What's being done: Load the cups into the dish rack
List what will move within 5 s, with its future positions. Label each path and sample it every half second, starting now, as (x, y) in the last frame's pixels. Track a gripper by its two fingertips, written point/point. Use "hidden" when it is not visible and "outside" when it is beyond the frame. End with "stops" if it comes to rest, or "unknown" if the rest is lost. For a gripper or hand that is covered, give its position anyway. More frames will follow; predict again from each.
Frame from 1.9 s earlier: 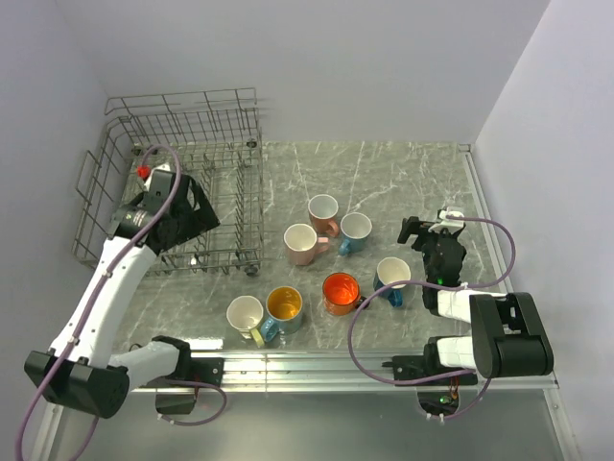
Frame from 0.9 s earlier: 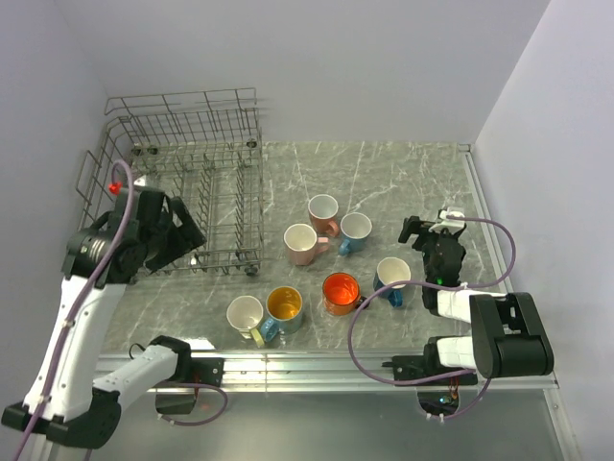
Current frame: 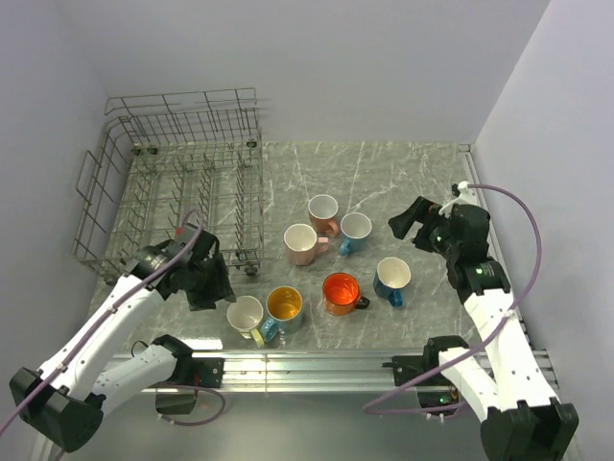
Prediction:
pale yellow mug: (247, 318) (248, 318) (251, 314) (254, 277) (264, 227) (273, 179) (283, 168) (272, 156) (256, 144) (243, 113) (239, 138)
blue butterfly mug with yellow inside: (284, 311) (284, 311) (295, 303) stops
robot's left gripper: (215, 306)/(234, 300) (228, 314)/(240, 311) (232, 314)/(234, 313) (229, 283)/(231, 282) (241, 232)/(243, 231) (248, 177)/(249, 176) (258, 168)/(259, 168) (257, 162)/(258, 161) (239, 178)/(259, 169) (204, 216)/(237, 201) (190, 248)/(224, 232)
robot's right gripper: (391, 220)/(417, 230) (388, 230)/(413, 239) (387, 230)/(412, 239) (380, 203)/(399, 218) (341, 167)/(344, 184) (313, 186)/(308, 204) (297, 183)/(291, 197) (294, 177)/(291, 181) (275, 159)/(273, 163) (244, 123)/(246, 126) (247, 159)/(250, 160)

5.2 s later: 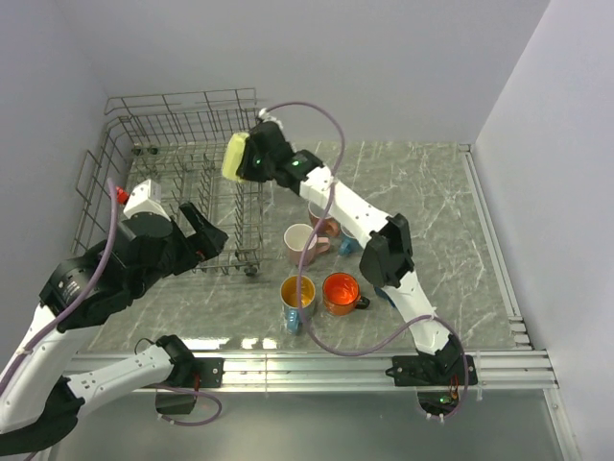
pale yellow mug: (239, 158) (239, 179) (241, 183) (244, 187) stops
robot's left gripper: (192, 250)/(226, 235) (196, 255)/(231, 241) (198, 256)/(233, 241) (212, 249)/(247, 237) (256, 288)/(288, 285) (240, 274)/(275, 267) (207, 269)/(241, 255) (208, 276)/(239, 267) (206, 281)/(238, 276) (202, 289)/(233, 287) (202, 290)/(233, 288)
robot's right gripper: (238, 173)/(242, 174) (240, 193)/(244, 193) (235, 199)/(255, 195) (257, 160)/(287, 157) (330, 199)/(365, 199) (304, 275)/(333, 271) (273, 312)/(301, 311) (263, 318)/(291, 321) (277, 316)/(303, 323) (288, 320)/(296, 323) (296, 316)/(302, 318)

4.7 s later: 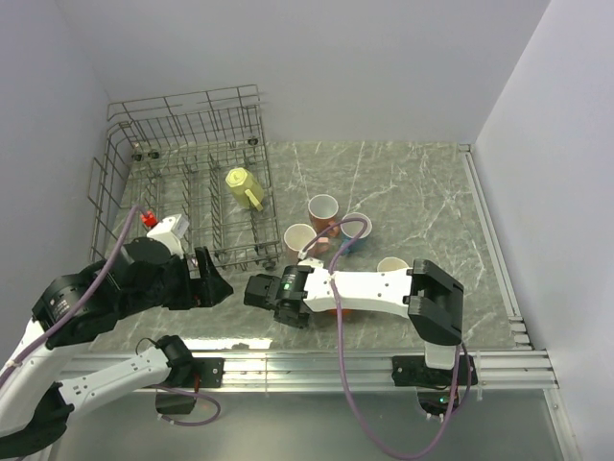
blue butterfly mug with yellow inside: hidden hidden (289, 207) (267, 193) (269, 168) (313, 134) (297, 134) (286, 136) (278, 139) (272, 141) (248, 148)
robot's left gripper: (201, 290)/(232, 288) (203, 290)/(234, 287) (195, 271)/(227, 265) (209, 248)/(227, 242) (265, 204)/(283, 194) (254, 152)/(256, 133) (277, 173)/(281, 158) (279, 165)/(286, 151) (269, 161)/(271, 155) (265, 165)/(268, 159) (234, 163)/(238, 158)
robot's right gripper: (290, 318)/(297, 320) (293, 310)/(299, 311) (270, 263)/(276, 265) (251, 209)/(254, 213) (274, 191)/(274, 196) (311, 155)/(309, 161) (298, 156)/(296, 161) (278, 161)/(277, 166) (275, 165)/(274, 169) (272, 168)/(271, 173) (272, 172)/(271, 182)

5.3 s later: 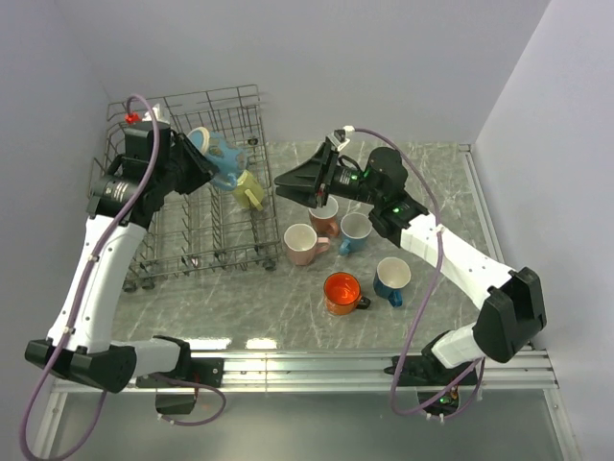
blue butterfly mug with yellow inside: (218, 157) (212, 149) (208, 149) (208, 162) (205, 163) (203, 162) hidden (203, 162) stops
robot's left gripper: (211, 173)/(217, 169) (196, 160)/(202, 156) (205, 158)/(211, 155) (206, 170)/(214, 166) (200, 174)/(221, 165) (191, 167)/(217, 150) (211, 209)/(237, 195) (211, 219)/(235, 205) (214, 221)/(238, 208) (213, 222)/(237, 208) (232, 216)/(257, 205)
robot's right gripper: (275, 180)/(276, 189) (301, 218)/(305, 224) (310, 238)/(316, 243) (317, 238)/(324, 242) (328, 240)/(336, 245) (321, 238)/(335, 242) (310, 229)/(328, 230) (312, 230)/(328, 228) (307, 236)/(317, 235) (308, 231)/(308, 231) (321, 240)/(321, 240)

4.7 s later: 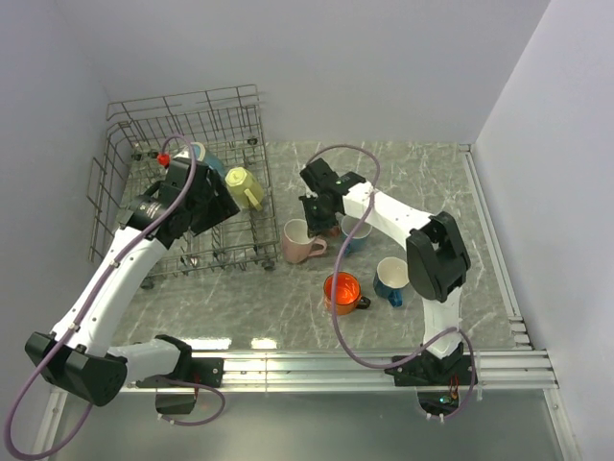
large pale pink mug: (301, 242) (310, 229) (309, 189) (296, 170) (279, 171) (274, 166) (265, 174) (241, 163) (179, 159) (134, 168) (137, 181)
robot's left gripper: (214, 222)/(237, 209) (238, 204)/(264, 194) (258, 211)/(275, 204) (277, 205)/(290, 203) (283, 197)/(294, 195) (280, 189)/(282, 189) (269, 192)/(272, 192) (243, 186)/(247, 185) (168, 177)/(172, 174) (133, 183)/(137, 180) (137, 193)/(141, 190)
robot's right gripper: (311, 236)/(311, 236) (334, 215)/(335, 215) (332, 176)/(332, 176) (305, 180)/(305, 180) (285, 182)/(285, 182) (279, 179)/(279, 180) (270, 183)/(268, 196) (297, 200)/(300, 211) (338, 233)/(343, 241) (348, 248)/(353, 254) (345, 260)/(350, 265)

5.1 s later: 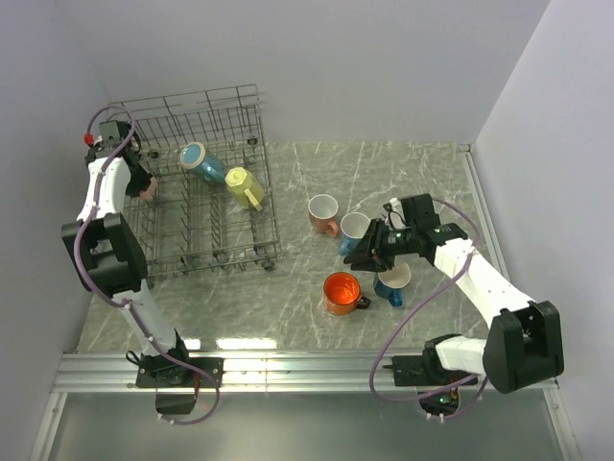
robot's left gripper: (139, 194)/(143, 192) (146, 201)/(152, 197) (146, 198)/(161, 189) (192, 212)/(213, 198) (233, 252)/(253, 239) (258, 265)/(279, 255) (255, 268)/(275, 259) (252, 271)/(272, 262) (263, 270)/(283, 262) (272, 273)/(292, 266) (274, 279)/(293, 271)
robot's right gripper: (345, 261)/(351, 266) (348, 261)/(354, 266) (351, 256)/(357, 261) (353, 211)/(362, 216) (360, 212)/(371, 216) (354, 209)/(365, 214) (348, 217)/(360, 223) (341, 217)/(352, 223) (343, 222)/(356, 227) (365, 212)/(378, 215) (365, 222)/(377, 225)

